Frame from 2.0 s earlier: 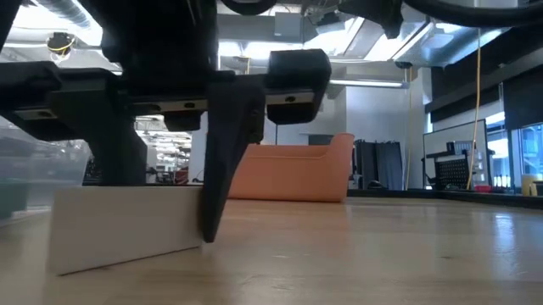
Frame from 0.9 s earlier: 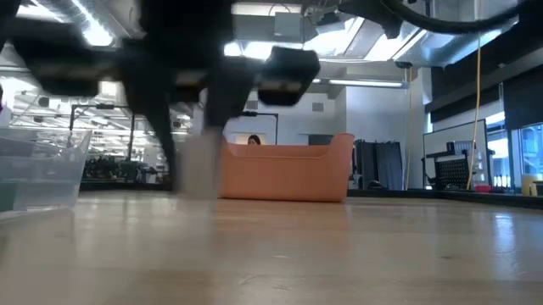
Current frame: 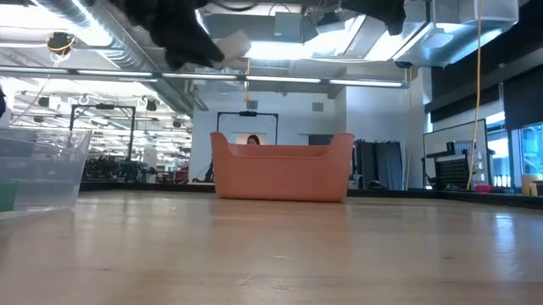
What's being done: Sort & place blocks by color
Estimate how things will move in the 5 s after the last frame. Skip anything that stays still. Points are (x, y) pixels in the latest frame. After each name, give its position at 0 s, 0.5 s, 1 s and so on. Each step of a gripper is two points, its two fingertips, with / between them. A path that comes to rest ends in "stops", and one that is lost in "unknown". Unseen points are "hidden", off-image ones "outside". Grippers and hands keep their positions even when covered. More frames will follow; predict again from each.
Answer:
plain wooden block: (228, 49) (227, 5) (227, 6) hidden hidden hidden hidden hidden hidden hidden hidden
robot's left gripper: (224, 63)/(224, 60) (236, 8)/(237, 3) (247, 6)/(248, 0) outside outside outside outside outside outside stops
robot's right gripper: outside/(340, 5) outside outside/(326, 7) outside/(290, 5) outside outside outside outside outside outside outside

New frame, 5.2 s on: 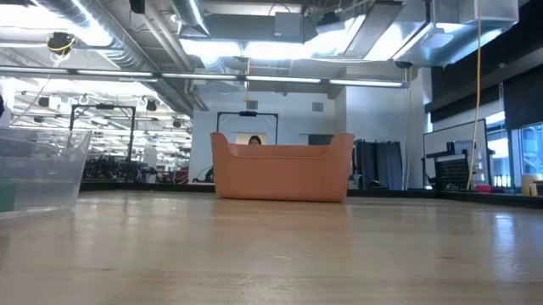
robot's left gripper: outside outside outside outside outside outside outside (138, 9)/(138, 9) (143, 43)/(143, 43) (148, 83)/(148, 83) (148, 83)/(148, 83)
robot's right gripper: outside outside outside/(366, 18) outside outside outside outside outside outside outside outside

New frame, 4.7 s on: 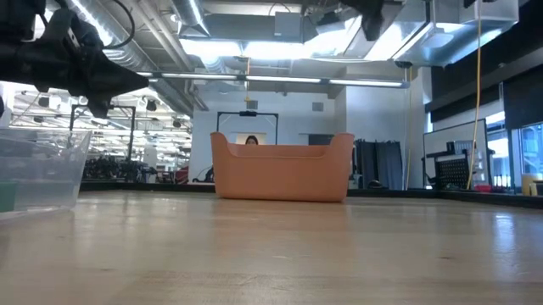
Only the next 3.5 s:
robot's right gripper: outside (402, 3)/(402, 3) (430, 25)/(430, 25) (452, 39)/(452, 39) (430, 79)/(429, 80) stops

